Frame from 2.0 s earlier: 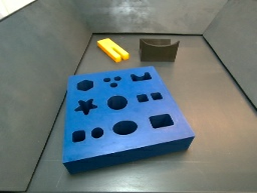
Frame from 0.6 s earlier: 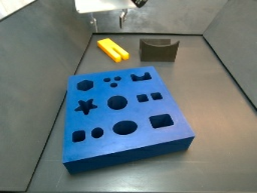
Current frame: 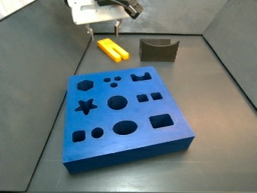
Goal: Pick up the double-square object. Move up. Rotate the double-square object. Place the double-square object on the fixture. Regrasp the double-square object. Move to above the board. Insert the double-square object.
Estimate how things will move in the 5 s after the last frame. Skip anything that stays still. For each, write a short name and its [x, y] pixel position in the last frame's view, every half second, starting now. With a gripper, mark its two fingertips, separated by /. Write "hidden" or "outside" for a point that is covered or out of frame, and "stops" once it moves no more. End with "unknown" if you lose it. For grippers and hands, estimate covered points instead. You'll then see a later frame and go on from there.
yellow double-square peg: [113, 50] [114, 50] [115, 49] [114, 49] [114, 49] [114, 45] [114, 39] [111, 38] [107, 39] [103, 38] [100, 38]
gripper: [116, 37]/[95, 40] [120, 41]/[100, 45] [122, 45]/[103, 49] [117, 46]/[109, 48] [115, 46]/[107, 47] [116, 44]/[107, 46] [115, 36]/[106, 38] [113, 36]/[104, 38] [114, 36]/[104, 37] stops

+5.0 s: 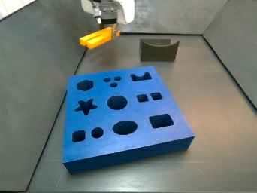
yellow double-square peg: [100, 38] [98, 36] [98, 35] [97, 33] [100, 32] [102, 31] [105, 30] [108, 30] [108, 31] [108, 36] [108, 41]
gripper: [113, 38]/[105, 35] [111, 38]/[106, 34] [110, 39]/[108, 34] [108, 39]/[110, 34] [107, 38]/[111, 34] [105, 38]/[112, 35] [104, 37]/[113, 35] [104, 37]/[114, 36] [104, 37]/[113, 37] [104, 45]/[113, 45] [99, 46]/[120, 46]

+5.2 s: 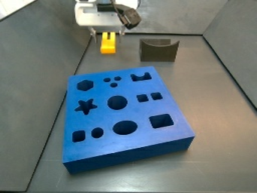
gripper: [99, 43]/[120, 43] [98, 34]/[120, 34] [97, 29]/[119, 27] [98, 34]/[117, 29] [100, 36]/[115, 28] [103, 37]/[112, 27] [107, 37]/[108, 27] [111, 37]/[105, 27] [115, 36]/[101, 28] [118, 34]/[99, 29] [119, 33]/[97, 31]

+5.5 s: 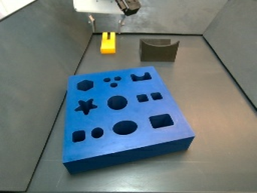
yellow double-square peg: [108, 43] [108, 43] [108, 43] [108, 43] [108, 41] [108, 35] [107, 28] [107, 19] [106, 9] [105, 2] [111, 3]
gripper: [119, 33]/[97, 32] [119, 39]/[97, 38] [119, 45]/[98, 43] [119, 48]/[98, 47] [114, 47]/[104, 47] [113, 39]/[104, 39] [113, 33]/[104, 32] [113, 24]/[103, 24] [113, 13]/[102, 13] [112, 1]/[101, 1] [120, 5]/[108, 6]

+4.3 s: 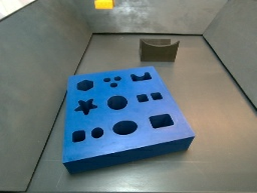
yellow double-square peg: [105, 3] [107, 1] [117, 5] [127, 6] [136, 7] [144, 5] [149, 8] [153, 11] [156, 13] [160, 17] [160, 31]
gripper: [112, 6]/[101, 6] [115, 2]/[104, 2] [124, 8]/[113, 9] [131, 12]/[120, 13] [141, 12]/[130, 13] [152, 8]/[139, 9] [158, 8]/[145, 9] [163, 8]/[150, 8] [168, 8]/[154, 7] [171, 14]/[157, 14] [168, 30]/[156, 30]

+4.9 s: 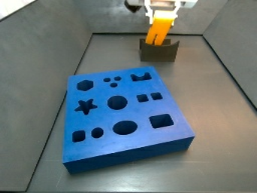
yellow double-square peg: [160, 28] [158, 42] [158, 43] stops
gripper: [169, 27]/[156, 27] [167, 40]/[155, 40] [177, 33]/[150, 33] [181, 15]/[152, 15] outside outside outside outside outside outside outside

